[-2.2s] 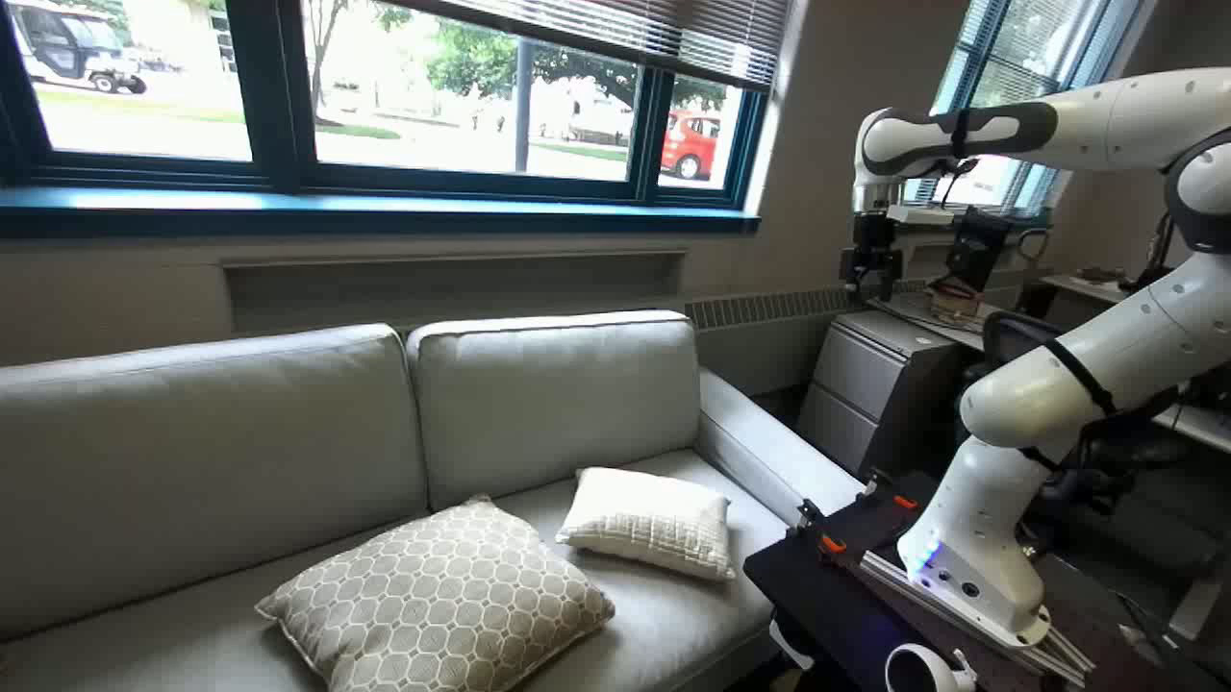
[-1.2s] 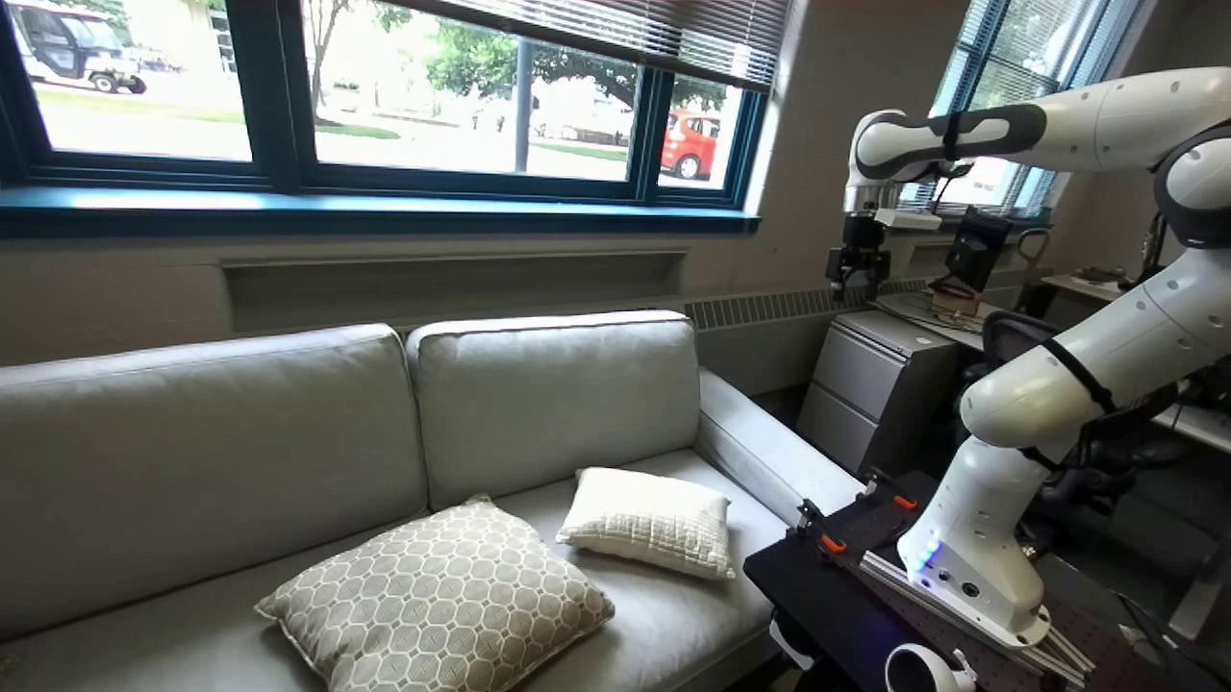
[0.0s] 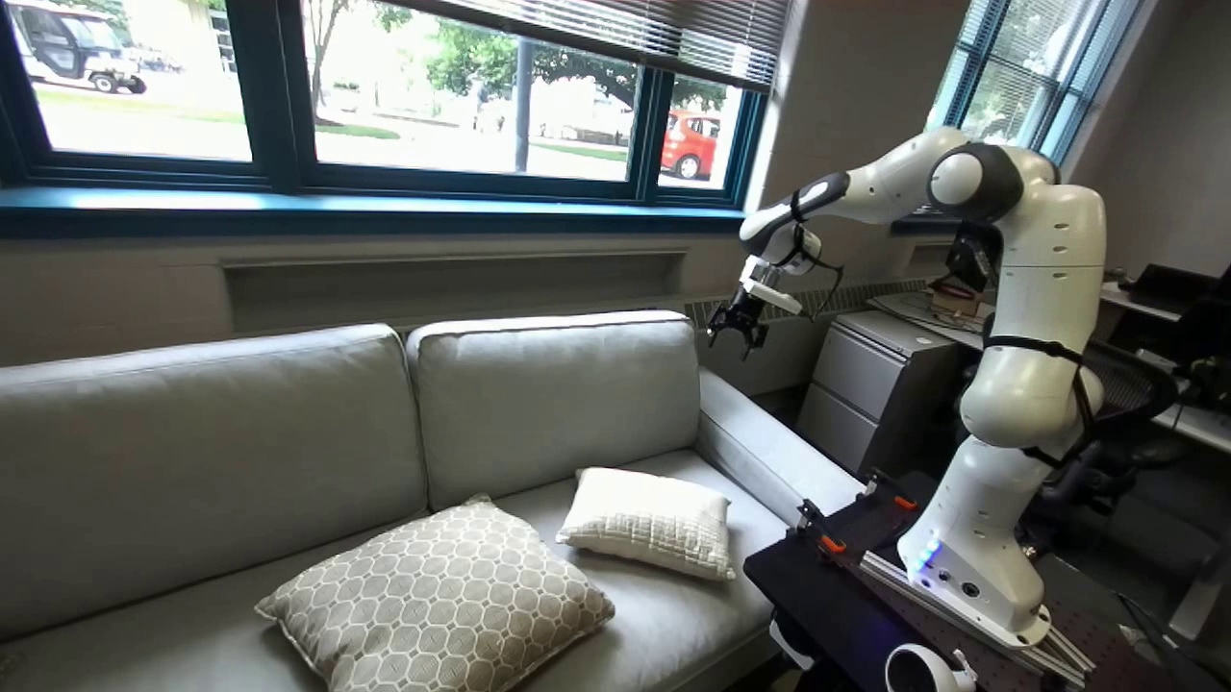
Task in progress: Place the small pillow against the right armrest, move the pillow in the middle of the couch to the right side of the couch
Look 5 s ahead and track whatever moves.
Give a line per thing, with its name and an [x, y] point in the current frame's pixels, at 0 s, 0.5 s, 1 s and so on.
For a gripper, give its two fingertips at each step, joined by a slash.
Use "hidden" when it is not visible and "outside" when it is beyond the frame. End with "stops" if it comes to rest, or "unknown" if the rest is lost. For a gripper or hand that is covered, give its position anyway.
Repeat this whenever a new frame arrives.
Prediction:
gripper: [742, 359]/[711, 347] [731, 374]/[700, 364] [725, 378]/[695, 369] [707, 419]/[678, 414] [705, 461]/[677, 457] [704, 470]/[675, 465] [701, 456]/[675, 450] [698, 475]/[678, 465] [705, 502]/[683, 491] [690, 505]/[661, 497] [686, 503]/[662, 500]

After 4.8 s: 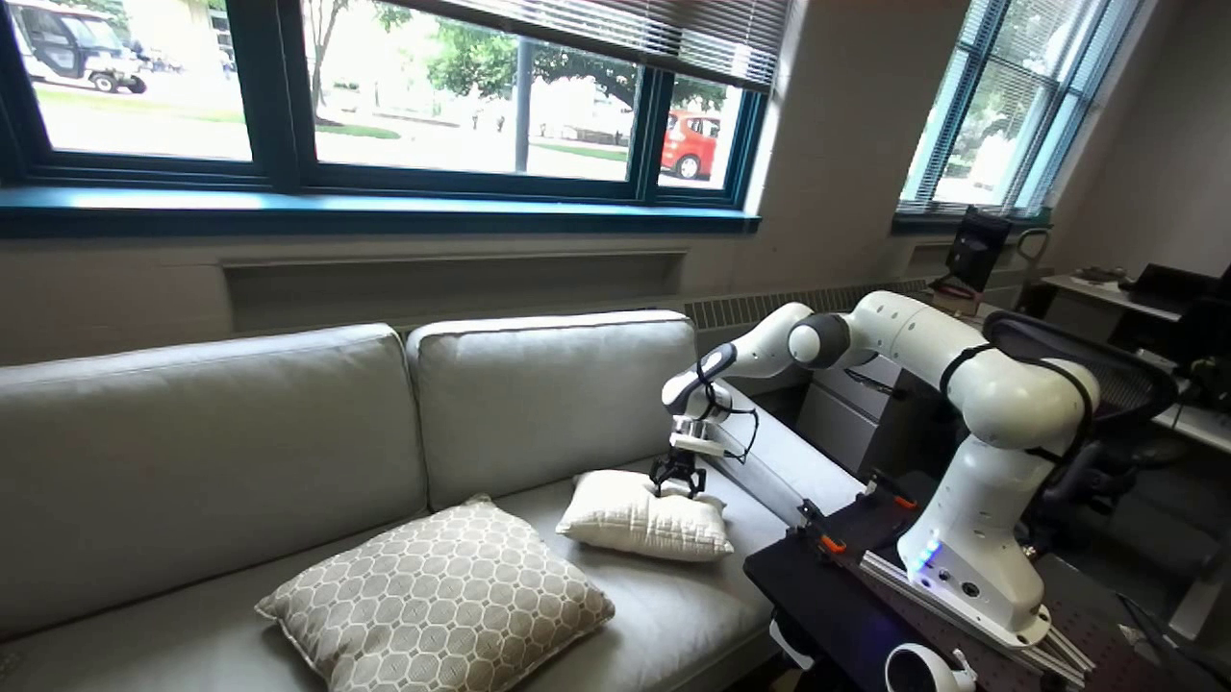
small white quilted pillow: [646, 517] [646, 513] [642, 501] [648, 478] [646, 459] [645, 444] [670, 428] [706, 417] [739, 417] [726, 444] [717, 465]
gripper: [688, 504]/[660, 499] [677, 500]/[664, 498] [659, 484]/[659, 484] [665, 451]/[664, 450] [666, 430]/[665, 428] [662, 399]/[662, 397] [696, 389]/[696, 387] [736, 381]/[736, 380] [756, 374]/[756, 372] [739, 417]/[739, 415] [716, 464]/[715, 462]

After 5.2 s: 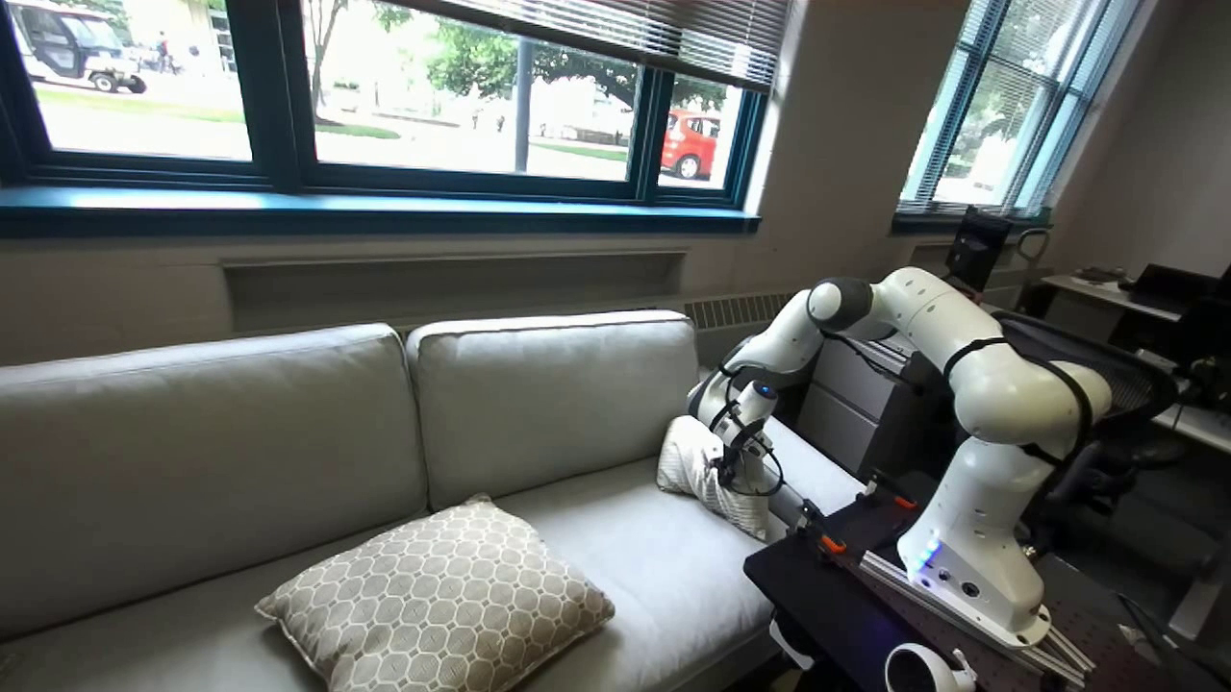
small white quilted pillow: [714, 473] [715, 471] [727, 469] [739, 466] [745, 466] stops
gripper: [713, 473]/[713, 472] [719, 492]/[718, 491] [743, 498]/[743, 497] [765, 491]/[765, 490] [765, 496]/[767, 488] [771, 493]/[773, 475] [782, 481]/[783, 460] [775, 452]/[773, 429] [728, 436]/[717, 409] [658, 440]/[639, 413] [648, 446]/[628, 419]

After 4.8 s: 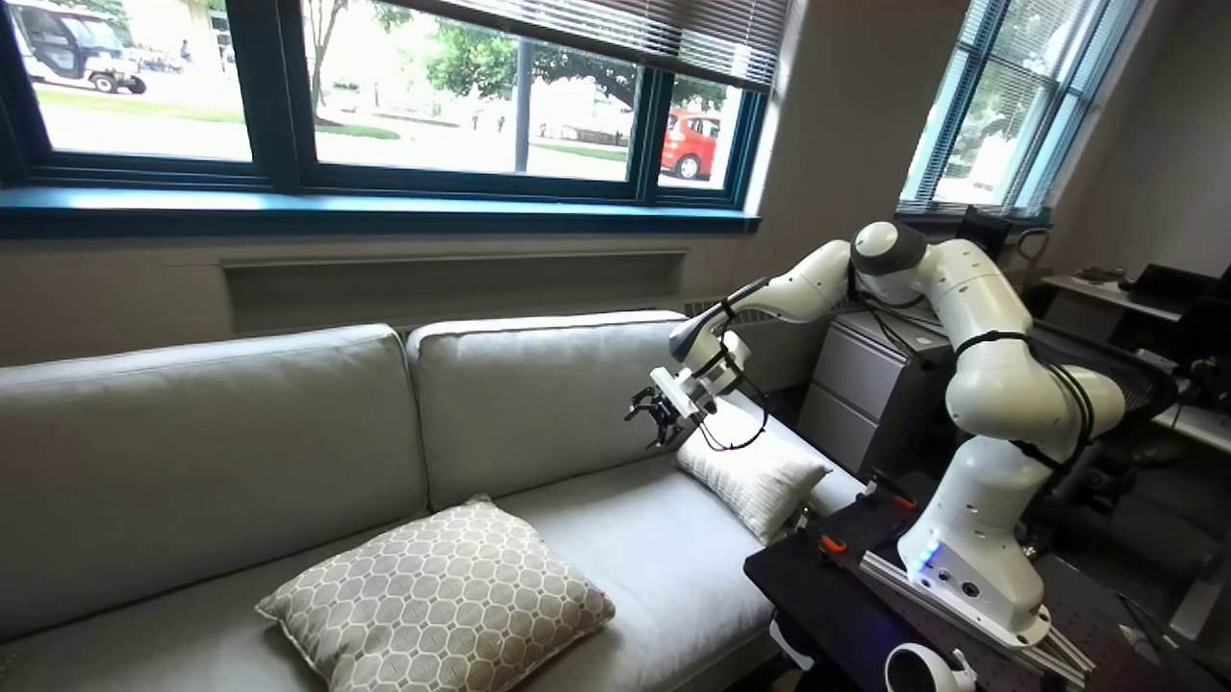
gripper: [647, 448]/[627, 421] [649, 449]/[629, 422] [646, 465]/[627, 437] [607, 460]/[593, 430] [554, 452]/[548, 424] [548, 454]/[543, 427] [540, 434]/[535, 413] [542, 432]/[546, 419] [528, 454]/[539, 434] [550, 468]/[563, 445] [556, 466]/[571, 444]

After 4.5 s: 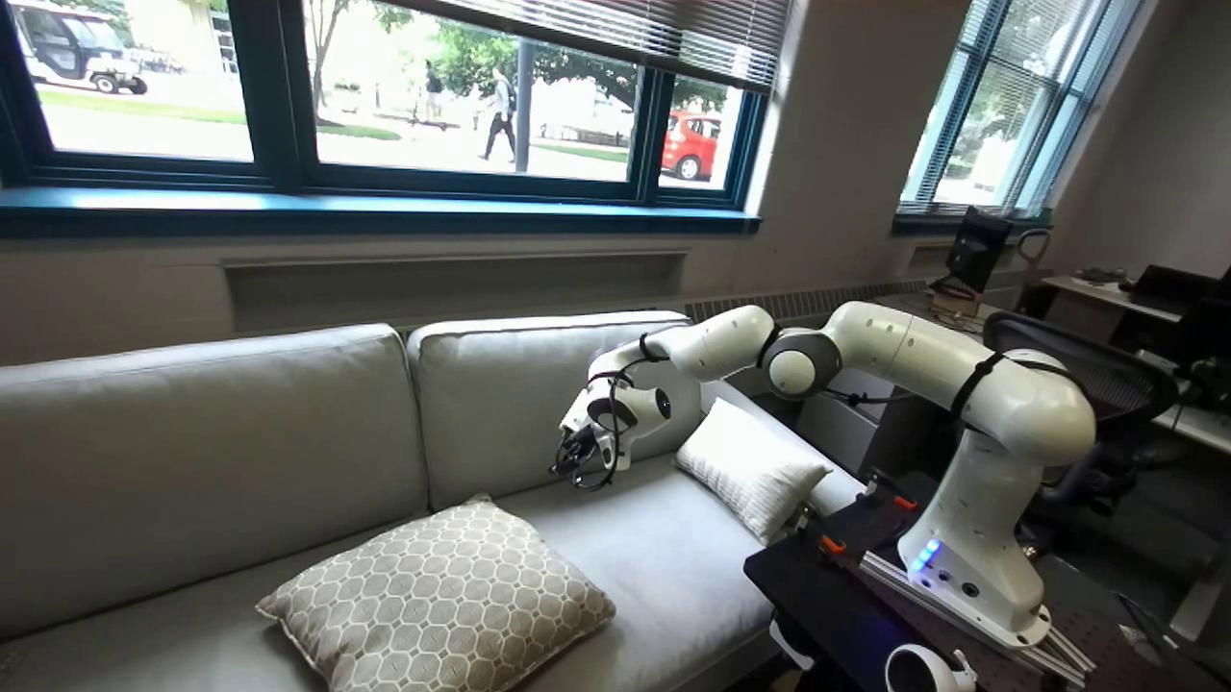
gripper: [550, 468]/[563, 445] [556, 465]/[570, 444] [562, 495]/[577, 473] [550, 538]/[562, 518] [545, 543]/[555, 537] [551, 535]/[564, 536] [543, 536]/[551, 541] [563, 564]/[575, 560] [565, 572]/[579, 566] [568, 558]/[581, 554] [588, 540]/[593, 539]

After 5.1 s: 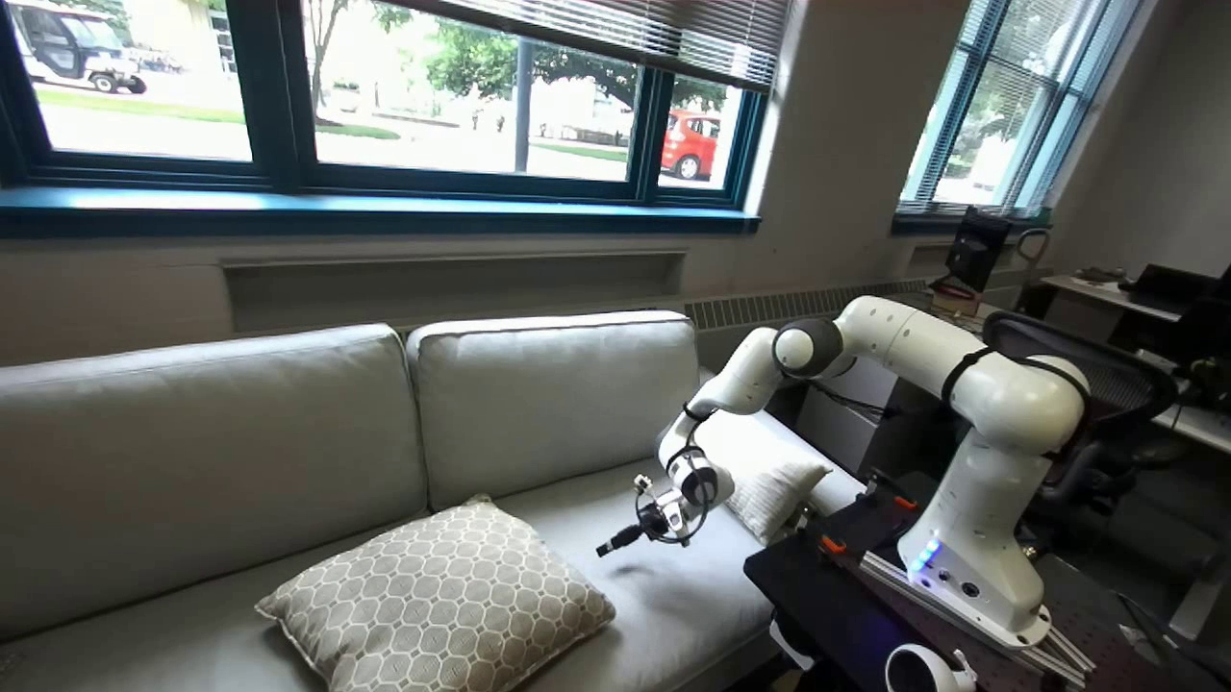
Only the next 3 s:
gripper: [599, 551]/[602, 549] [587, 630]/[582, 615] [573, 657]/[564, 634] [562, 629]/[554, 609] [553, 617]/[549, 607] [551, 612]/[550, 610] [559, 569]/[559, 565]

